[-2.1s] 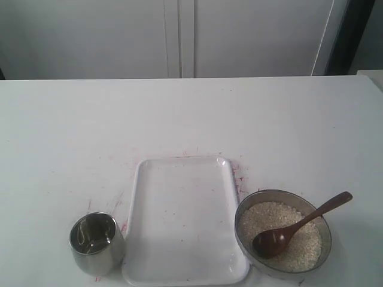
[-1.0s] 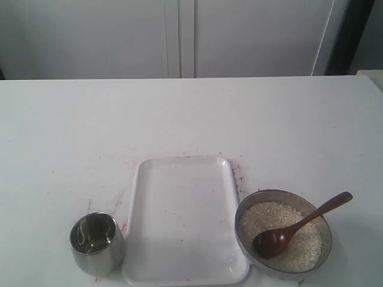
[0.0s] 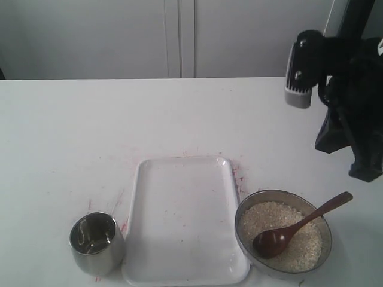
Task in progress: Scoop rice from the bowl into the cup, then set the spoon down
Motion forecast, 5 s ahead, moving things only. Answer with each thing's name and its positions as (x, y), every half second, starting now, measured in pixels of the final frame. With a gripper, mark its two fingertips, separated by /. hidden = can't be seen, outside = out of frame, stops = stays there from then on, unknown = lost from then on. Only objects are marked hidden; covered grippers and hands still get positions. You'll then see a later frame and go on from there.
dark wooden spoon: (297, 227) (297, 227) (297, 227) (297, 227) (297, 227) (297, 227) (299, 228) (298, 207) (305, 193) hidden hidden
robot's right gripper: (322, 146)/(322, 145) (347, 202)/(332, 175) (345, 208)/(327, 182) (341, 218)/(323, 193) (340, 225)/(322, 201) (338, 222)/(324, 203) (338, 227)/(328, 212) (349, 220)/(345, 210) (340, 218)/(346, 209) (379, 230)/(381, 216) (370, 195)/(366, 182)

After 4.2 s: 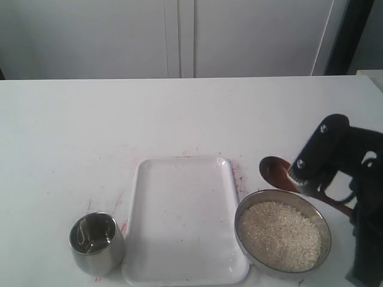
dark wooden spoon: (309, 190) hidden hidden hidden hidden hidden (308, 237) (311, 235) (305, 236) (284, 198) (212, 196)
robot's right gripper: (360, 235)/(366, 223) (380, 205)/(379, 191) (368, 201)/(364, 189) (368, 210)/(364, 198) (369, 238)/(366, 225) (356, 254)/(355, 241) (361, 263)/(363, 251) (369, 285)/(372, 273) (355, 278)/(358, 266) (332, 229)/(336, 217) (251, 221)/(254, 208)

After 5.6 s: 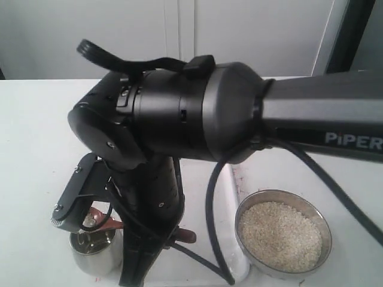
dark wooden spoon: (133, 227) (142, 215) (144, 206) hidden hidden hidden hidden hidden (134, 188) (131, 186) (129, 186)
robot's right gripper: (164, 245)/(167, 232) (175, 220)/(175, 207) (177, 200)/(175, 188) (172, 191)/(169, 180) (178, 176)/(173, 165) (182, 178)/(176, 168) (180, 177)/(175, 166) (176, 171)/(170, 161) (169, 163)/(162, 153) (164, 160)/(157, 150) (157, 158)/(151, 148)

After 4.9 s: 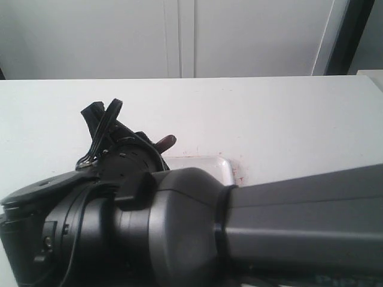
dark wooden spoon: (129, 185) (129, 186) (130, 189) (196, 164) (188, 198) (184, 200) (185, 201) (184, 207) (184, 213) stops
robot's right gripper: (158, 158)/(151, 147) (155, 154)/(148, 144) (156, 161)/(151, 150) (208, 158)/(217, 150) (179, 245)/(191, 241) (179, 212)/(191, 211) (180, 232)/(191, 231) (181, 238)/(192, 237) (179, 235)/(191, 235) (178, 230)/(193, 228) (213, 191)/(213, 191)

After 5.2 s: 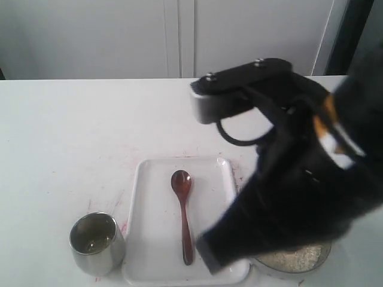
robot's right gripper: (250, 229)/(251, 229) (328, 283)/(328, 283) (329, 139)/(330, 138) outside outside outside outside stops

